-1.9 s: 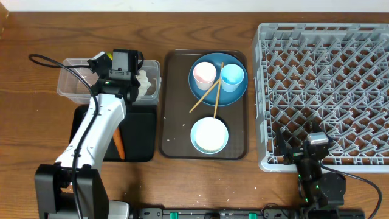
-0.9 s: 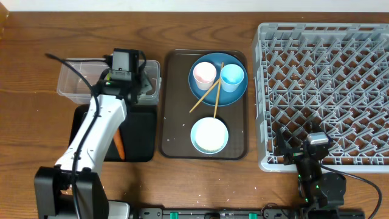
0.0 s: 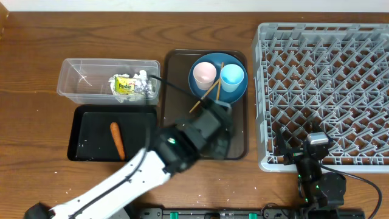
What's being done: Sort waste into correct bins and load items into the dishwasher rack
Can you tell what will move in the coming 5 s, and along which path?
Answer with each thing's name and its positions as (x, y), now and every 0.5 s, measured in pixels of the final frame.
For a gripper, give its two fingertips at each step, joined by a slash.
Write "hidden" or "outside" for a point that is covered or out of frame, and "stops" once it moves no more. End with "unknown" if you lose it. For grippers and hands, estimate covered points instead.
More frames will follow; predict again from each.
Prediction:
light blue bowl: hidden (209, 135) (209, 135) (209, 135) (209, 135) (203, 134) (192, 132) (181, 130) (167, 127) (150, 122) (134, 118)
white rice: hidden (210, 134) (210, 134) (210, 134) (210, 134) hidden hidden hidden hidden hidden (126, 124)
robot's left gripper: (213, 136)/(228, 141) (225, 144)/(238, 148) (222, 142)/(234, 146) (220, 144)/(232, 147) (222, 143)/(227, 145) (223, 144)/(225, 144) (220, 146)/(220, 146) (203, 141)/(204, 141) (169, 123)/(170, 123) (148, 114)/(149, 114) (136, 112)/(137, 111)

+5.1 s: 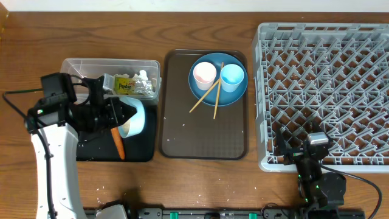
light blue bowl: (131, 117) (129, 123) (128, 123) (130, 122) (132, 121) (134, 119) (124, 116) stops
white rice: (126, 124) (123, 130) (124, 132) (126, 133) (128, 134) stops
robot's left gripper: (134, 112)/(135, 111) (130, 118)/(131, 118) (126, 118)/(126, 118) (127, 119)/(127, 119) (128, 116)/(128, 116) (129, 114)/(129, 113) (114, 109)/(114, 109) stops

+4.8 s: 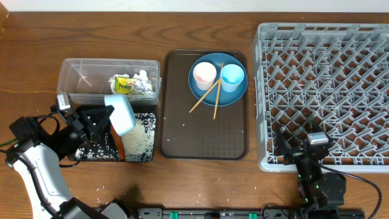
light blue bowl: (121, 114) (124, 117) (124, 117) (127, 118) (126, 116) (124, 114) (141, 111) (181, 123) (190, 130) (191, 134) (192, 136)
robot's left gripper: (113, 108)/(113, 108) (115, 110)/(115, 110) (115, 109)/(115, 109) (118, 110)/(118, 110) (119, 110)/(119, 110) (116, 108)/(116, 107) (144, 94)/(144, 94) (193, 116)/(194, 116) (201, 129)/(202, 129) (201, 134)/(202, 134) (200, 135)/(204, 135)

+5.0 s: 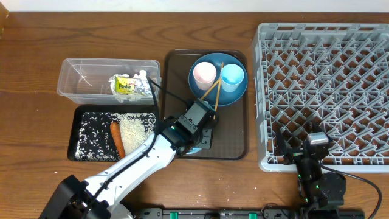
robot's left gripper: (200, 135)/(204, 135) (197, 133)/(210, 134) (167, 121)/(187, 120) (159, 120)/(183, 119) (158, 118)/(184, 117) (158, 117)/(185, 116) (157, 117)/(185, 115) (141, 116)/(168, 111) (134, 119)/(161, 111) (131, 120)/(157, 111) (124, 122)/(150, 112)
robot's right gripper: (277, 127)/(311, 122) (277, 127)/(311, 122) (277, 127)/(311, 122) (277, 127)/(311, 122) (277, 127)/(310, 122) (274, 131)/(304, 125) (289, 124)/(325, 123) (274, 102)/(283, 103) (224, 119)/(234, 120) (213, 123)/(223, 124) (202, 141)/(211, 140)

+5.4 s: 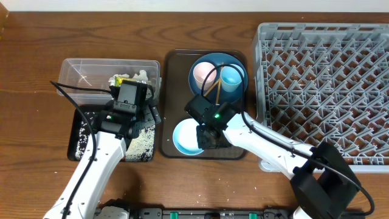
light blue bowl: (192, 137) (191, 140) (192, 142) (197, 141) (237, 126) (329, 72) (368, 32) (330, 42) (319, 49) (310, 55) (305, 58)
robot's right gripper: (206, 142)/(215, 141) (208, 141)/(208, 141) (210, 143)/(210, 143) (215, 138)/(215, 138) (254, 128)/(254, 128) (346, 85)/(346, 85) (373, 41)/(373, 41) (334, 39)/(334, 39) (321, 42)/(321, 42) (300, 57)/(310, 41) (292, 55)/(300, 38)

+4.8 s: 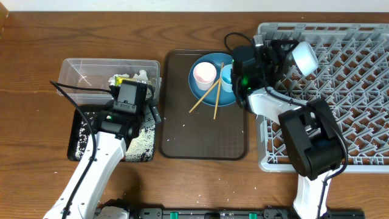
robot's right gripper: (290, 60)/(297, 43) (319, 41)/(341, 31) (341, 38)/(379, 42) (297, 46)/(333, 46) (382, 66)/outside (367, 70)/outside (384, 78)/outside (327, 61)/(373, 53) (303, 61)/(326, 40) (287, 75)/(288, 46) (286, 81)/(285, 53)

